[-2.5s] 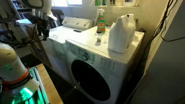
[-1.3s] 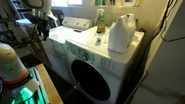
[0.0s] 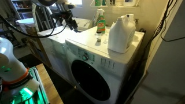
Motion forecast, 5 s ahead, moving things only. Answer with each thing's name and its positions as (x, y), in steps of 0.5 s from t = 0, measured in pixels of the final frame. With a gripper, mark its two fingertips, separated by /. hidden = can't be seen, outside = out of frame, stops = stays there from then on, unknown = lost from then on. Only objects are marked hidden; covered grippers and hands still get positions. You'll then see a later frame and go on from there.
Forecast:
small clear jar with black lid: (99, 36) (99, 36) (99, 36) (99, 36) (99, 36) (99, 36) (99, 36) (99, 36) (99, 37) (97, 34) (95, 30)
gripper: (77, 32)/(72, 30) (84, 36)/(79, 34) (85, 35)/(81, 33) (92, 35)/(87, 34) (96, 37)/(92, 35) (99, 38)/(95, 36) (100, 38)/(96, 36) (100, 38)/(96, 36) (100, 38)/(98, 37) (99, 36)/(97, 35) (95, 30)/(92, 29)

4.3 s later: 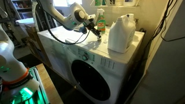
small clear jar with black lid: (99, 37) (96, 31) (93, 28) (91, 26) (92, 25) (93, 24) (95, 26) (96, 27) stops
gripper: (100, 37)/(98, 37) (97, 33)/(95, 32) (93, 28)/(90, 27) (93, 27)/(90, 26) (93, 26)/(90, 26) (95, 25)/(93, 24) (97, 27)/(94, 26) (98, 29)/(96, 28) (98, 29)/(96, 29) (99, 30)/(95, 28) (96, 31)/(92, 29)

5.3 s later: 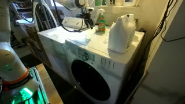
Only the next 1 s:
gripper: (92, 29)/(88, 28) (89, 25)/(84, 24) (86, 25)/(80, 23)

